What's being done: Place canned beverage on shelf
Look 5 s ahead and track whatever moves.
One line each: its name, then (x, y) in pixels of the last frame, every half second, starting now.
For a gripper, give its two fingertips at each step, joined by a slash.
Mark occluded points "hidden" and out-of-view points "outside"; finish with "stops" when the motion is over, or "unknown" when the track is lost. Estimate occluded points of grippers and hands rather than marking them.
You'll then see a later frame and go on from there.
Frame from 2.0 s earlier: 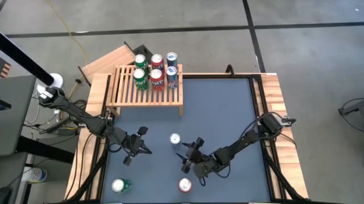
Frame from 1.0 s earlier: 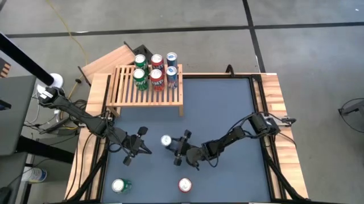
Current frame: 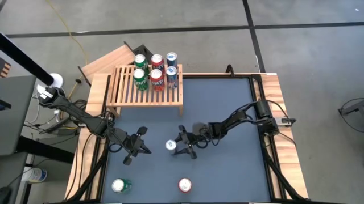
slim blue and silver can: (172, 147) (173, 148) (175, 144) (175, 144) (175, 144) (175, 145) (173, 145) (172, 145) (175, 144) (180, 127) (179, 100)
robot's right gripper: (175, 153)/(172, 145) (174, 153)/(172, 144) (176, 149)/(174, 139) (182, 148)/(181, 137) (183, 153)/(187, 142) (176, 153)/(180, 143) (169, 149)/(174, 139) (168, 148)/(172, 139) (167, 154)/(169, 146) (178, 132)/(176, 124) (177, 104)/(175, 96)

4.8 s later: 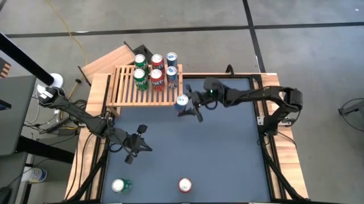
slim blue and silver can: (181, 104) (175, 94) (172, 90) stops
robot's right gripper: (178, 114)/(175, 107) (172, 101)/(170, 94) (169, 98)/(168, 91) (170, 98)/(168, 91) (169, 97)/(167, 89) (170, 97)/(168, 89) (170, 96)/(168, 89) (168, 97)/(167, 90) stops

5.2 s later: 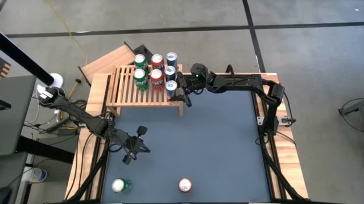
robot's right gripper: (169, 99)/(167, 90) (171, 99)/(169, 89) (173, 100)/(171, 89) (183, 100)/(182, 89) (182, 76)/(185, 63) (169, 70)/(175, 60) (165, 70)/(172, 60) (164, 73)/(171, 64) (165, 75)/(171, 66) stops

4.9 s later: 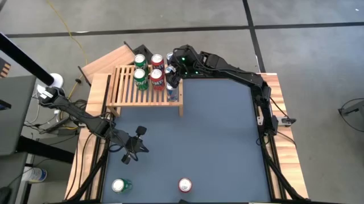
robot's right gripper: (167, 74)/(171, 67) (167, 74)/(171, 67) (169, 74)/(173, 67) (169, 75)/(173, 68) (168, 76)/(173, 69) (167, 77)/(172, 69) (168, 77)/(173, 69) (168, 76)/(173, 67) (168, 74)/(173, 64) (176, 111)/(177, 98) (184, 176)/(180, 163)

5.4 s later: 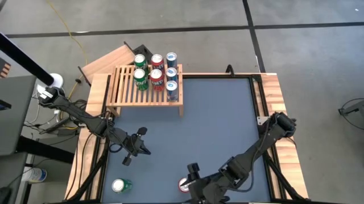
red soda can: (185, 185) (185, 185) (185, 185) (185, 185) (184, 186) (171, 166) (162, 145) (160, 132) (161, 132) (162, 134) (162, 136)
robot's left gripper: (151, 154)/(151, 154) (151, 154)/(151, 154) (151, 154)/(151, 154) (151, 154)/(151, 154) (151, 154)/(151, 154) (151, 154)/(151, 154) (148, 153)/(148, 153) (147, 150)/(147, 150) (148, 150)/(148, 150) (149, 147)/(148, 151) (149, 144)/(146, 153)
robot's right gripper: (185, 201)/(181, 187) (185, 192)/(183, 179) (184, 191)/(182, 178) (184, 190)/(183, 177) (184, 190)/(182, 179) (174, 179)/(172, 169) (158, 145)/(158, 136) (158, 131)/(159, 123) (158, 133)/(159, 124) (158, 135)/(158, 126) (158, 137)/(158, 128)

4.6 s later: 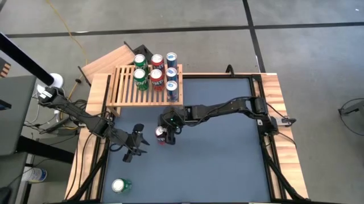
red soda can: (162, 135) (162, 136) (162, 136) (162, 136) (162, 136) (162, 136) (162, 136) (163, 138) (169, 146) (172, 152) (172, 152)
robot's left gripper: (150, 146)/(147, 152) (149, 144)/(146, 153) (149, 144)/(146, 153) (149, 144)/(146, 153) (148, 133)/(148, 142) (152, 132)/(152, 140) (153, 132)/(152, 140) (157, 131)/(155, 140) (165, 139)/(162, 147) (165, 150)/(161, 159) (166, 148)/(164, 157)
robot's right gripper: (158, 136)/(158, 126) (159, 138)/(158, 129) (158, 138)/(157, 128) (156, 137)/(154, 124) (173, 139)/(169, 126) (182, 141)/(178, 127) (179, 145)/(176, 131) (179, 145)/(176, 131) (179, 145)/(176, 132) (179, 150)/(177, 136) (184, 165)/(183, 150)

